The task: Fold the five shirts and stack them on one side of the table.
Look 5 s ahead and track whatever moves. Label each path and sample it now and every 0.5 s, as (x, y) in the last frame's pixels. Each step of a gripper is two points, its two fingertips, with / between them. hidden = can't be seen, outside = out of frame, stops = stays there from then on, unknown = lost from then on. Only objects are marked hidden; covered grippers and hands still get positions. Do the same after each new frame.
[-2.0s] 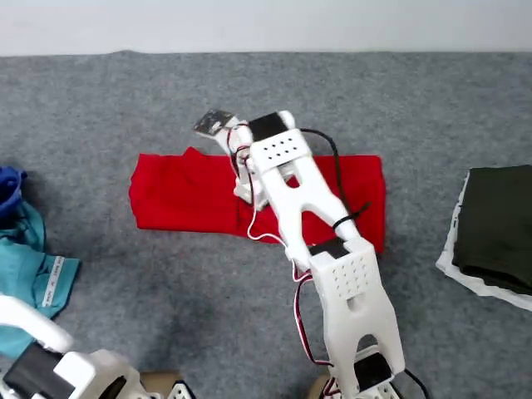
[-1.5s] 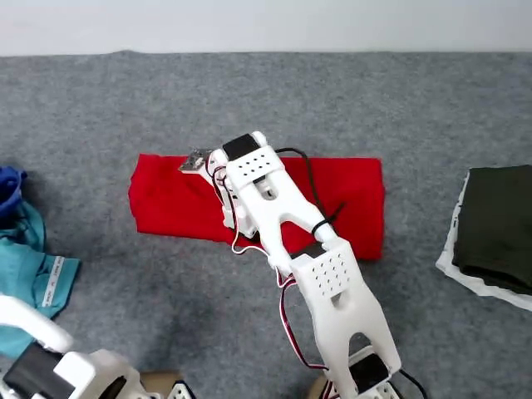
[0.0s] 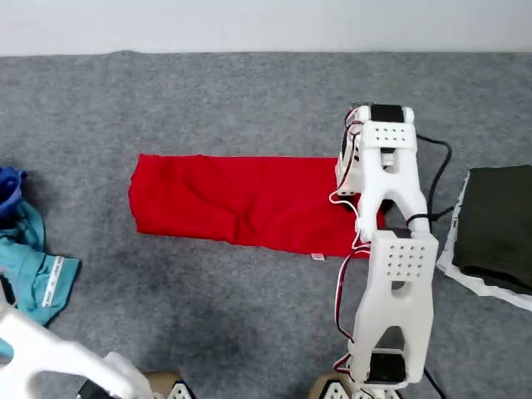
red shirt: (259, 203) (259, 203) (268, 201) (280, 200) (272, 199) (260, 197) (248, 196) (241, 192) stops
left gripper: (3, 287)/(0, 280) (3, 287)/(0, 280) (4, 285)/(0, 279) (5, 283)/(0, 277) (12, 275)/(5, 271) (20, 265)/(11, 263) (29, 255)/(17, 256) stops
right gripper: (351, 201)/(372, 196) (355, 198)/(364, 196) (368, 195)/(374, 194) (383, 192)/(389, 191) (338, 182)/(344, 181) (278, 171)/(284, 168) (218, 160)/(224, 156) (201, 151)/(207, 147) (187, 158)/(198, 150) (235, 152)/(247, 143) (224, 167)/(234, 159)

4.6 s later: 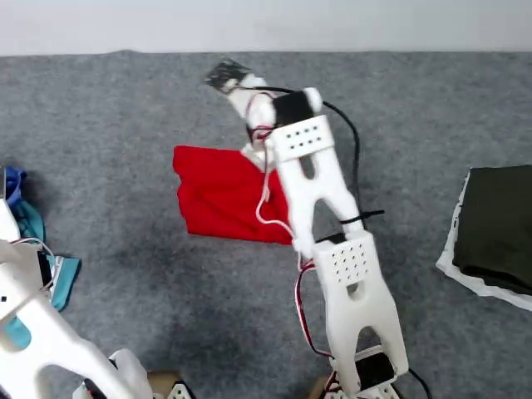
right gripper: (248, 150)/(259, 141) (218, 172)/(228, 163) (196, 188)/(205, 180) (209, 180)/(219, 172) (212, 162)/(222, 155) (215, 145)/(225, 138) (221, 163)/(230, 157) (223, 178)/(231, 172) (203, 187)/(212, 180) (181, 191)/(190, 183) (192, 190)/(200, 182)

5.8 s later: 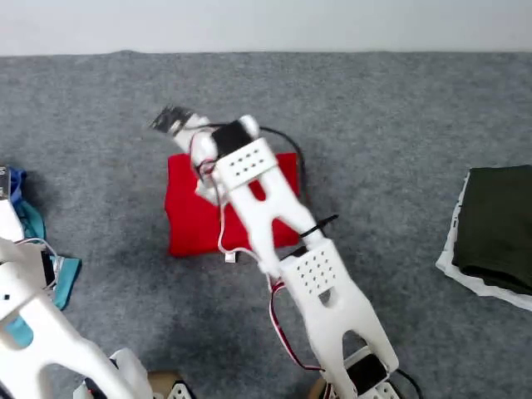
red shirt: (232, 204) (232, 204) (232, 204) (232, 204) (232, 204) (232, 204) (234, 205) (234, 205) (278, 201) (322, 196) (321, 199)
right gripper: (209, 190)/(218, 182) (188, 209)/(196, 201) (234, 204)/(242, 196) (262, 226)/(273, 217) (252, 197)/(268, 188) (252, 207)/(275, 202) (258, 230)/(298, 224) (259, 226)/(283, 223) (316, 201)/(330, 196) (372, 175)/(377, 169) (359, 143)/(377, 136)

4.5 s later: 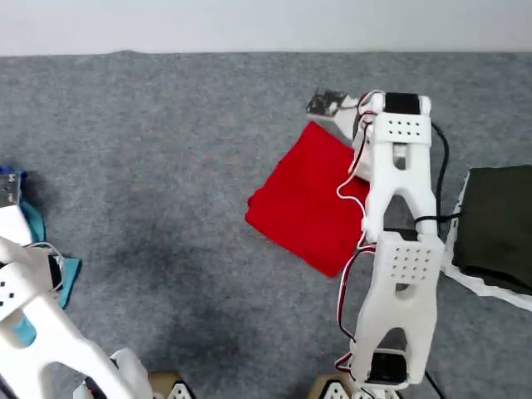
red shirt: (322, 196) (321, 199) (321, 199) (320, 198) (318, 198) (318, 198) (318, 198) (318, 196) (357, 199) (402, 197) (465, 184)
right gripper: (372, 175)/(377, 169) (359, 143)/(377, 136) (305, 187)/(318, 184) (288, 182)/(301, 179) (271, 176)/(284, 174) (323, 159)/(353, 171) (339, 181)/(384, 209) (340, 185)/(356, 193) (375, 173)/(386, 177) (419, 156)/(426, 157) (490, 133)/(497, 134)

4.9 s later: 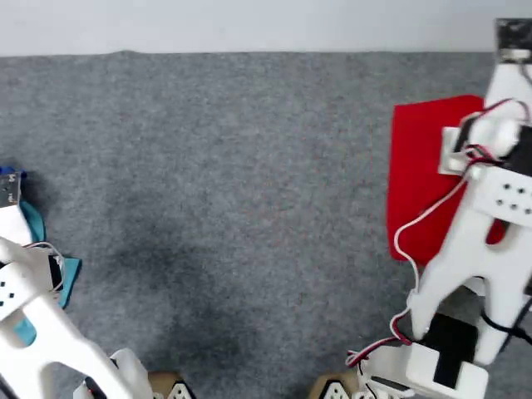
red shirt: (459, 179) (492, 204) (499, 212) (503, 216) (507, 219) (507, 219) (505, 223) stops
teal printed shirt: (27, 278) (27, 278) (27, 278) (27, 278) (27, 278) (27, 278) (27, 278) (27, 278) (27, 278) (46, 254) (65, 230)
left gripper: (39, 259)/(27, 260) (39, 259)/(27, 260) (39, 259)/(27, 260) (41, 261)/(28, 262) (42, 263)/(29, 263) (42, 263)/(29, 263) (42, 263)/(29, 263) (30, 253)/(17, 254) (27, 293)/(3, 283) (56, 233)/(40, 227) (86, 173)/(77, 170)
right gripper: (482, 130)/(490, 131) (520, 148)/(528, 150) (525, 176)/(530, 178) outside outside (500, 212)/(520, 218) (487, 223)/(504, 229) (482, 201)/(497, 203) (462, 254)/(474, 254) stops

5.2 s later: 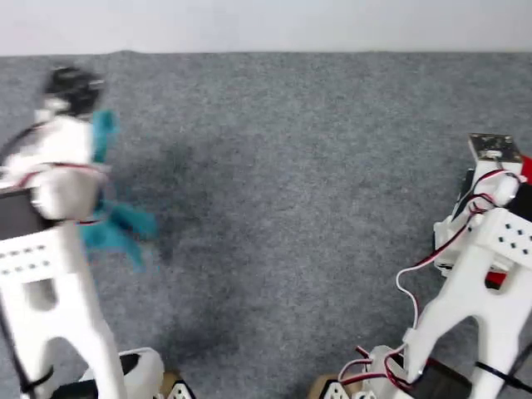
teal printed shirt: (73, 220) (148, 208) (177, 207) (177, 207) (177, 207) (177, 207) (177, 205) (182, 199) (202, 186) (213, 183) (214, 184)
left gripper: (98, 150)/(91, 148) (253, 143)/(246, 140) (248, 150)/(224, 138) (169, 178)/(150, 170) (90, 207)/(75, 203) (27, 230)/(15, 229) (27, 230)/(16, 229) (47, 220)/(34, 220) (124, 215)/(108, 211) (178, 233)/(159, 222) (188, 239)/(175, 230)
right gripper: (462, 254)/(474, 254) (449, 248)/(460, 248) (389, 241)/(404, 238) (326, 245)/(342, 238) (263, 249)/(280, 239) (216, 245)/(232, 233) (231, 208)/(241, 201) (257, 160)/(263, 155) (305, 117)/(312, 112) (324, 111)/(331, 107) (324, 115)/(331, 111)

